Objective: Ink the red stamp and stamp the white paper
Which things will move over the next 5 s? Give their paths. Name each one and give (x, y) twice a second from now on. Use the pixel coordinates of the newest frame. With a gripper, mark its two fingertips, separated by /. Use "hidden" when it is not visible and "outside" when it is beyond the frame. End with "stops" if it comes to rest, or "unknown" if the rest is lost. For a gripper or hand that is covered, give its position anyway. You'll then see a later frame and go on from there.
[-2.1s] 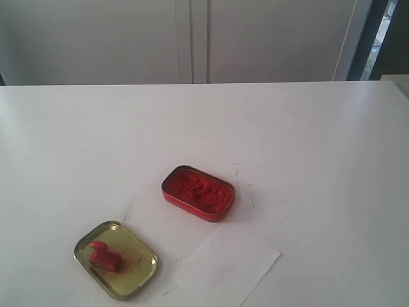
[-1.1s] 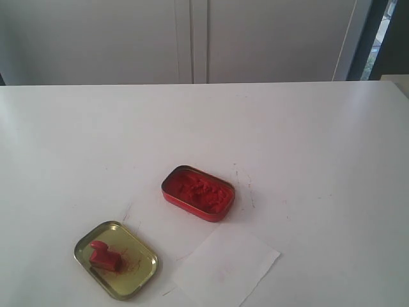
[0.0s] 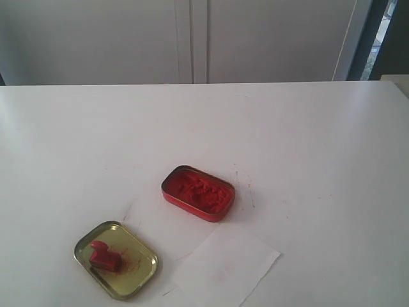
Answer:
robot's left gripper: outside outside outside (32, 227)/(34, 228) (81, 218)/(82, 220) (89, 228)/(89, 230) (91, 227)/(90, 230) (97, 230)/(96, 235) (101, 220)/(94, 246) (106, 235)/(100, 259) (106, 245)/(99, 269)

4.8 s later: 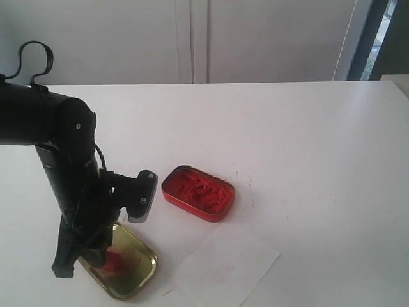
red stamp: (104, 256) (104, 258) (104, 257) (101, 232) (114, 199) (142, 178) (173, 164) (176, 167) (180, 172) (181, 175) (182, 178)
robot's left gripper: (106, 242)/(99, 267) (104, 251)/(101, 263) (104, 250)/(101, 261) (100, 226)/(100, 237) (112, 195)/(113, 205) (139, 163)/(142, 172) (167, 156)/(171, 163) (175, 161)/(181, 167) (177, 168)/(184, 173) (179, 175)/(186, 180) (179, 179)/(186, 184)

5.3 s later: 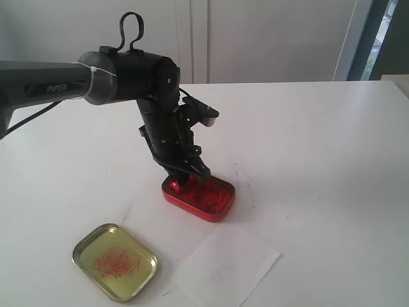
red stamp: (182, 180) (182, 180) (183, 180) (183, 180) (183, 180) (183, 180) (180, 180) (176, 179) (177, 178) (178, 176) (180, 170)
robot's left gripper: (178, 185)/(186, 190) (179, 187)/(186, 192) (179, 187)/(186, 192) (179, 187)/(186, 192) (179, 182)/(186, 186) (179, 180)/(186, 185) (178, 179)/(185, 184) (175, 176)/(183, 180) (176, 175)/(183, 180) (176, 175)/(183, 180) (178, 165)/(185, 169)

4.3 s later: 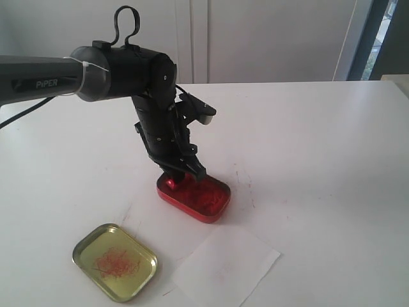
red stamp: (177, 178) (179, 172) (181, 167) (181, 166) (182, 163) (185, 157) (184, 159) (190, 170) (209, 189) (223, 219) (228, 246)
red ink paste tin: (194, 194) (195, 191) (196, 187) (196, 187) (197, 185) (200, 184) (197, 189) stops
robot's left gripper: (176, 175)/(183, 180) (178, 165)/(185, 170) (178, 165)/(185, 170) (178, 165)/(185, 170) (178, 163)/(186, 168) (183, 154)/(190, 158) (182, 154)/(190, 159) (182, 167)/(189, 172) (208, 185)/(216, 192) (223, 207)/(230, 215) (231, 243)/(239, 253)

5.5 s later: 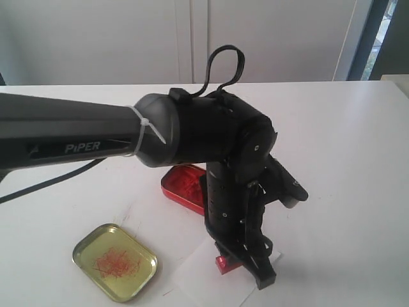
red stamp: (231, 259) (229, 243) (223, 255) (221, 256) (218, 257) stops
robot's left gripper: (231, 252)/(239, 263) (229, 236)/(238, 246) (224, 247)/(232, 257) (221, 253)/(229, 263) (222, 250)/(229, 260) (219, 246)/(227, 256) (217, 251)/(225, 260) (217, 252)/(225, 261) (215, 257)/(223, 267) stops

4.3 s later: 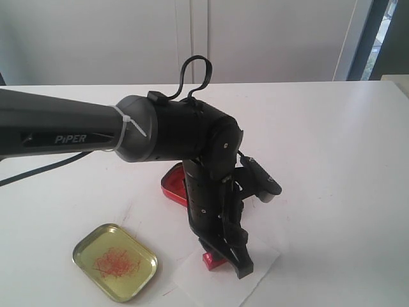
red stamp: (216, 256) (217, 256) (217, 256) (218, 256) (219, 253) (220, 251) (222, 244) (226, 232) (228, 224) (231, 209) (235, 194)
robot's left gripper: (215, 258)/(222, 267) (215, 258)/(223, 267) (215, 257)/(223, 266) (216, 257)/(224, 266) (218, 251)/(226, 260) (221, 245)/(229, 253) (222, 242)/(230, 251) (226, 226)/(234, 235) (227, 225)/(235, 233) (242, 221)/(251, 228) (229, 194)/(236, 196)

